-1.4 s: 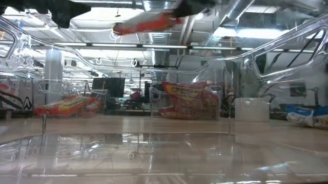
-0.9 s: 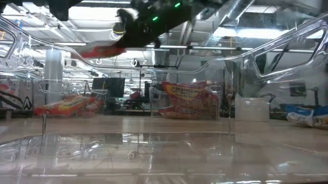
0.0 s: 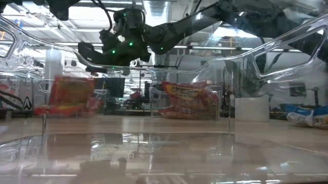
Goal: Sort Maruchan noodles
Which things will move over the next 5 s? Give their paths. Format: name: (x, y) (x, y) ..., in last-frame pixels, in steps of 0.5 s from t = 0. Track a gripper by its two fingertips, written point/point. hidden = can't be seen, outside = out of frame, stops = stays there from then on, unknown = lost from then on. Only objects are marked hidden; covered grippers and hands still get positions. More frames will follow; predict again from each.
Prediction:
robot's left gripper: outside outside outside outside (37, 15)/outside outside outside outside outside outside outside
robot's right gripper: (88, 66)/(92, 67) (96, 61)/(103, 62) (139, 55)/(143, 55) (188, 22)/(192, 23) (192, 11)/(196, 13) (192, 13)/(196, 15) (191, 17)/(195, 19) stops

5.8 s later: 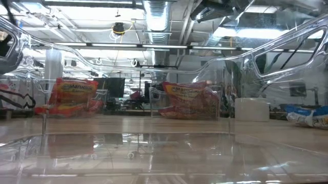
blue ramen packet: hidden hidden (33, 20) (92, 23) (155, 79) (205, 124) (200, 125) (196, 125) stops
clear plastic bin: (159, 105) (159, 105) (159, 105) (158, 104) (154, 101) (150, 99) stops
robot's right gripper: (192, 18)/(196, 20) (192, 18)/(196, 20) (192, 18)/(196, 20) (192, 18)/(196, 20) (192, 18)/(196, 20) (192, 18)/(196, 20) (194, 15)/(197, 18) (194, 19)/(197, 21) (231, 26)/(234, 31) (284, 83)/(292, 79) (293, 101)/(300, 95)

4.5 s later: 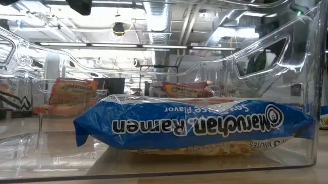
blue ramen packet: (196, 125) (196, 125) (196, 125) (196, 125) (196, 125) (196, 125) (196, 125) (196, 125) (191, 127) (188, 128) (188, 128)
crumpled blue ramen packet: (313, 116) (313, 116) (313, 116) (313, 116) (313, 89) (283, 38) (220, 3) (182, 13) (167, 45) (158, 63) (159, 63)
robot's right gripper: (284, 83)/(292, 79) (293, 101)/(300, 95) (279, 104)/(288, 102) (289, 119)/(298, 115) (292, 95)/(292, 95) (255, 35)/(255, 35) outside outside outside outside outside

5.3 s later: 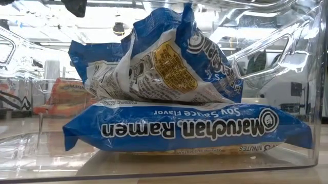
blue ramen packet: hidden hidden hidden hidden hidden hidden hidden hidden (43, 33) (31, 82) (30, 83)
robot's right gripper: outside outside outside outside outside (325, 18)/(325, 18) outside outside outside outside (237, 24)/(240, 26)

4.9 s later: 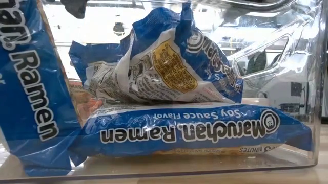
robot's left gripper: outside outside (102, 13)/(102, 13) (93, 35)/(93, 35) (86, 38)/(86, 38) (84, 34)/(84, 34) (82, 30)/(82, 30) (81, 35)/(81, 35) (79, 51)/(79, 51) (80, 50)/(80, 50) (79, 44)/(79, 44)
robot's right gripper: (222, 21)/(225, 22) (257, 38)/(257, 38) (239, 35)/(239, 35) (229, 36)/(229, 36) (241, 30)/(241, 30) (246, 41)/(246, 41) (254, 30)/(254, 30) (256, 45)/(256, 45) stops

